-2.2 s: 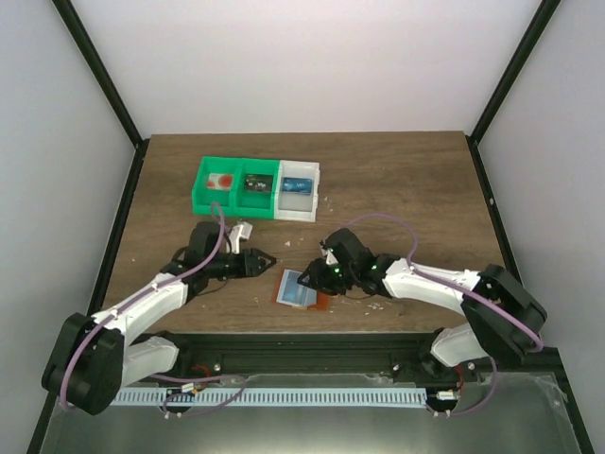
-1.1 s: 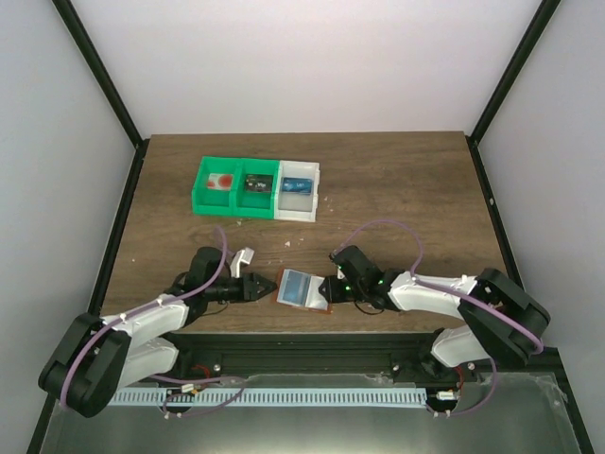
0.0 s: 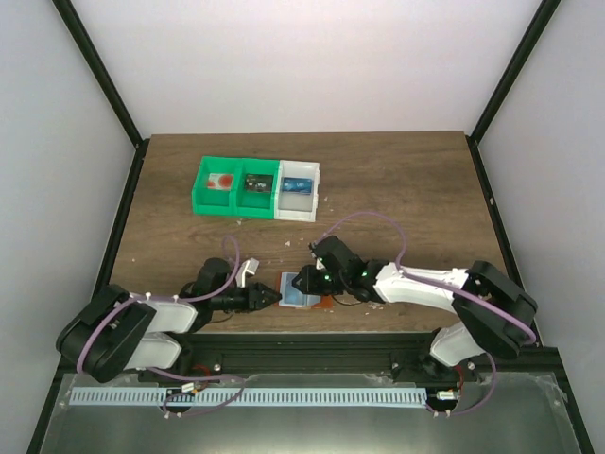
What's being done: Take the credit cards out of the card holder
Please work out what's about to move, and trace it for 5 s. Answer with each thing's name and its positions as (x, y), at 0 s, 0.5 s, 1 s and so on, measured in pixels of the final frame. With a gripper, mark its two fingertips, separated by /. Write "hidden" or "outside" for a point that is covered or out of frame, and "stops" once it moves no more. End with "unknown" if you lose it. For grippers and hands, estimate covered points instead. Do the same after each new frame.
robot's left gripper: (276, 298)/(282, 296) (275, 291)/(281, 289) (277, 290)/(283, 287) (279, 291)/(286, 287) (280, 288)/(286, 284) (280, 291)/(286, 287) (286, 293)/(290, 290) (292, 292)/(297, 289) (305, 293)/(310, 291) (303, 295)/(309, 293) (298, 296)/(306, 295)
robot's right gripper: (293, 283)/(300, 284) (300, 290)/(307, 290) (303, 290)/(305, 290) (302, 292)/(302, 292) (302, 293)/(302, 293) (300, 294)/(300, 294) (299, 296)/(299, 296) (299, 296)/(303, 297) (314, 293)/(318, 293) (323, 286)/(327, 287) (316, 286)/(320, 286)

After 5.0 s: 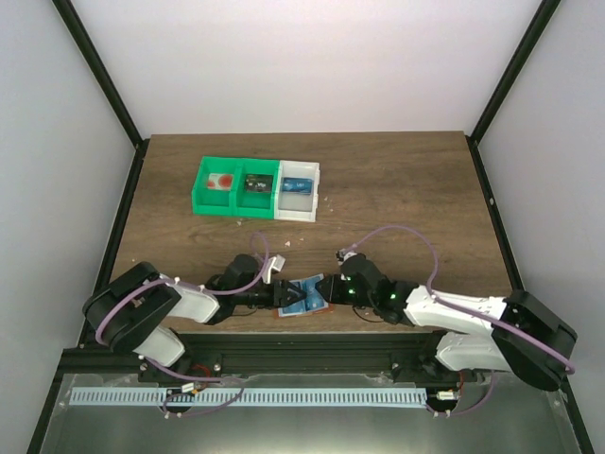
blue credit card: (314, 292) (315, 294) (315, 294) (314, 295) (311, 295) (308, 295) (301, 293) (293, 291) (294, 300) (298, 315) (299, 320)
robot's left gripper: (298, 296)/(306, 294) (299, 296)/(306, 295) (299, 295)/(306, 294) (299, 295)/(305, 293) (302, 294)/(306, 293) (304, 295)/(304, 295) (296, 294)/(296, 294) (286, 289)/(286, 289) (286, 302)/(286, 302) (291, 318)/(291, 318) (291, 320)/(291, 320)
robot's right gripper: (316, 286)/(321, 286) (316, 293)/(321, 294) (317, 290)/(322, 291) (318, 290)/(322, 290) (315, 291)/(319, 292) (315, 292)/(319, 292) (315, 292)/(319, 292) (316, 292)/(320, 292) (312, 285)/(316, 282) (308, 297)/(312, 293) (305, 304)/(305, 304)

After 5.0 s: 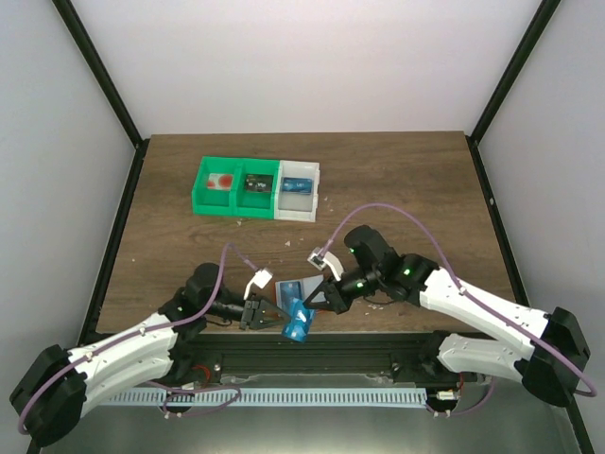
blue credit card: (299, 320) (303, 302) (309, 254) (304, 207) (301, 192) (299, 186) (298, 178) (296, 177) (294, 176) (294, 178) (299, 184)
robot's left gripper: (291, 320)/(291, 320) (286, 302)/(292, 310) (256, 253)/(276, 261) (244, 246)/(272, 256) stops
robot's right gripper: (305, 304)/(305, 304) (308, 292)/(308, 292) (317, 247)/(317, 247) (312, 199)/(312, 199) (308, 184)/(308, 184) (306, 182)/(306, 182) (308, 176)/(308, 176) (304, 173)/(304, 173) (300, 171)/(301, 171) (294, 167)/(300, 171) (301, 161)/(314, 169)

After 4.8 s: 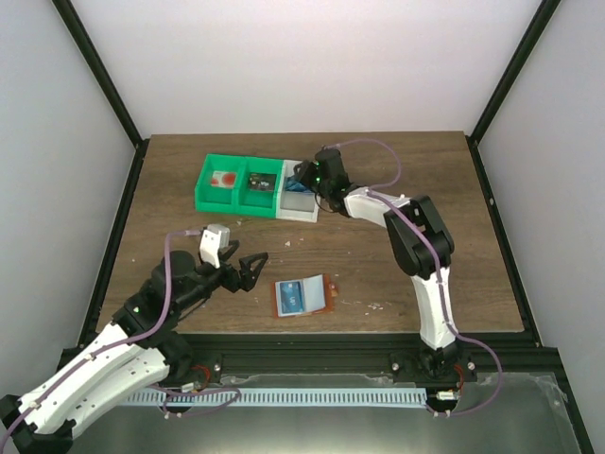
robot's left gripper: (240, 243)/(267, 255) (244, 246)/(271, 256) (258, 264)/(279, 269) (268, 281)/(282, 281) (277, 293)/(287, 292) (280, 295)/(284, 294) (285, 298)/(285, 298) (283, 296)/(284, 296) (280, 299)/(280, 299) stops
robot's right gripper: (297, 167)/(307, 174) (305, 164)/(319, 171) (319, 207)/(332, 212) (313, 268)/(324, 269) (294, 291)/(303, 291) (297, 295)/(303, 295) (297, 297)/(300, 297) stops

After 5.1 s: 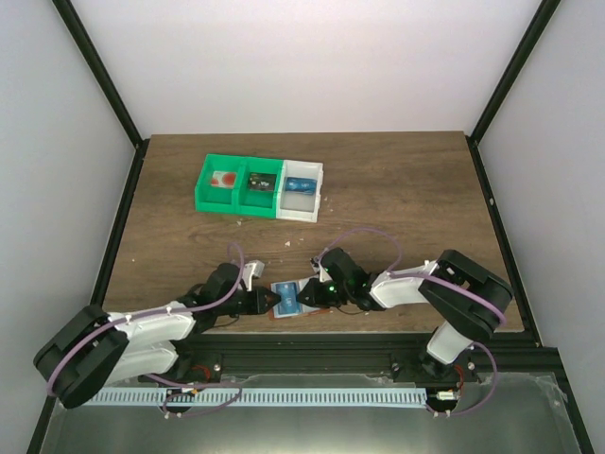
blue credit card: (287, 299) (287, 299) (290, 298) (292, 298) (293, 298) (294, 298) (295, 298) (295, 299) (295, 299) (297, 299) (300, 299)
robot's right gripper: (297, 299)/(299, 299) (297, 299)/(299, 299) (298, 300)/(299, 300) (300, 299)/(300, 299) (302, 299)/(302, 299) (303, 299)/(303, 299) (305, 299)/(305, 299) (308, 301)/(308, 301) (306, 302)/(308, 303) (305, 302)/(305, 302) (310, 303)/(310, 303)

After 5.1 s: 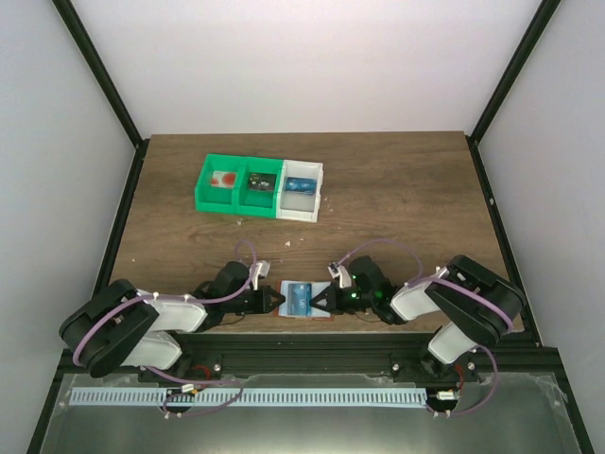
blue credit card: (301, 299) (307, 299) (315, 295) (313, 292) (304, 302) (301, 312) (300, 312) (296, 285) (287, 226) (295, 192) (300, 178)
robot's left gripper: (284, 299)/(284, 299) (284, 298)/(284, 298) (279, 296)/(282, 295) (280, 271)/(290, 273) (285, 288)/(292, 291) (287, 296)/(291, 297) (294, 299)/(294, 299) (289, 273)/(289, 273) (275, 211)/(275, 211) (287, 174)/(287, 174) (289, 173)/(289, 173)
robot's right gripper: (311, 303)/(311, 303) (316, 302)/(316, 302) (324, 299)/(324, 299) (323, 297)/(323, 297) (315, 304)/(315, 304) (314, 315)/(314, 315) (314, 315)/(314, 315) (315, 309)/(318, 301) (319, 302)/(328, 290) (331, 289)/(342, 281) (336, 292)/(350, 285)

